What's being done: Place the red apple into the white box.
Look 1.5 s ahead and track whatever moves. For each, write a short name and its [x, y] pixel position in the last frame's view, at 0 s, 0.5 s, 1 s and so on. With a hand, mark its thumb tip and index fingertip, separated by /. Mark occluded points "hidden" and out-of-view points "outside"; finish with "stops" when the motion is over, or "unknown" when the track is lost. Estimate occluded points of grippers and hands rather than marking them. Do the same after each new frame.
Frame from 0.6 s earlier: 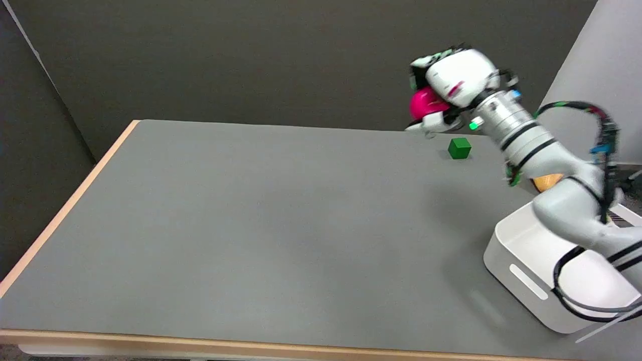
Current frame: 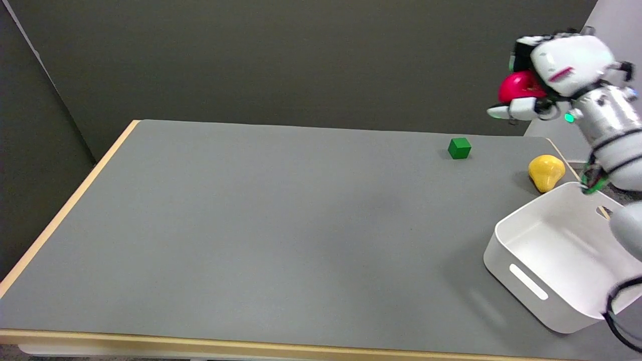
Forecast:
red apple: [522, 89] [584, 123] [615, 183] [610, 219]
five-fingered robot hand: [488, 111]/[512, 71] [541, 138]/[581, 103] [574, 189]/[615, 165] [566, 219]/[604, 199]

